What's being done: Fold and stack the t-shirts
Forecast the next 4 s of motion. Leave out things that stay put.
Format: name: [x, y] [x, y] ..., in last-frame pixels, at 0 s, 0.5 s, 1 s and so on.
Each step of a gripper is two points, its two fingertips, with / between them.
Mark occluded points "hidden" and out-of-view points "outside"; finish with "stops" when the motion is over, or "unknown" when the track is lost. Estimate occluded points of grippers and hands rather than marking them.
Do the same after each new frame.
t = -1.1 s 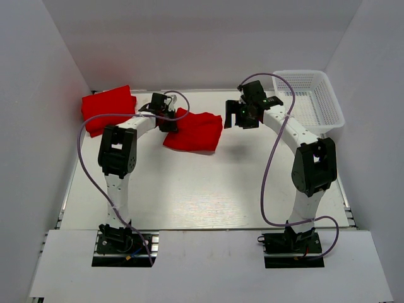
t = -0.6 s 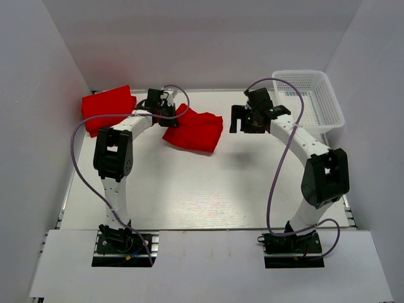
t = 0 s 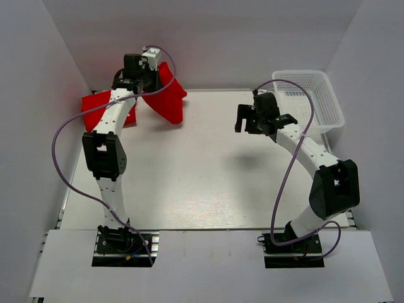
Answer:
folded red t-shirt: [165, 95] [135, 92] [124, 90] [117, 91] [110, 99] [107, 102] stops
robot's left gripper: [161, 86]/[161, 86] [132, 80]/[132, 80] [115, 79]/[115, 79] [102, 82]/[103, 82] [89, 95]/[90, 95] [82, 96]/[84, 95] [70, 91]/[89, 87] [131, 108]/[149, 105] [155, 135]/[174, 135]
robot's right gripper: [236, 127]/[255, 128] [235, 125]/[253, 126] [227, 120]/[245, 121] [223, 121]/[239, 122] [219, 122]/[236, 123] [219, 121]/[235, 122] [219, 122]/[236, 123] [228, 125]/[246, 127] [240, 148]/[257, 151]

